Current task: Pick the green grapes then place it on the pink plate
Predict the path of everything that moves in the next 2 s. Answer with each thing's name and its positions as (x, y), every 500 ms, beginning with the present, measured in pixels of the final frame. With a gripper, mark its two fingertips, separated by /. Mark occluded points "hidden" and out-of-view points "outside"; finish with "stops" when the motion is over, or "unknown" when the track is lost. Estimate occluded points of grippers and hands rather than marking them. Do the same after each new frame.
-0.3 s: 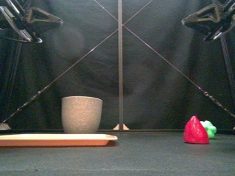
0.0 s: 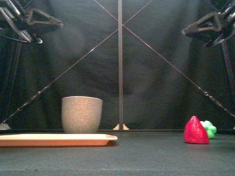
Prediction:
left gripper: (62, 23)/(62, 26) (62, 31)/(64, 36) (62, 36)/(64, 43) (61, 37)/(64, 44) (61, 38)/(63, 45)
right gripper: (183, 31)/(184, 33) (187, 51)/(188, 62) (195, 77)/(201, 93) (200, 101)/(217, 118) (197, 109)/(217, 125)

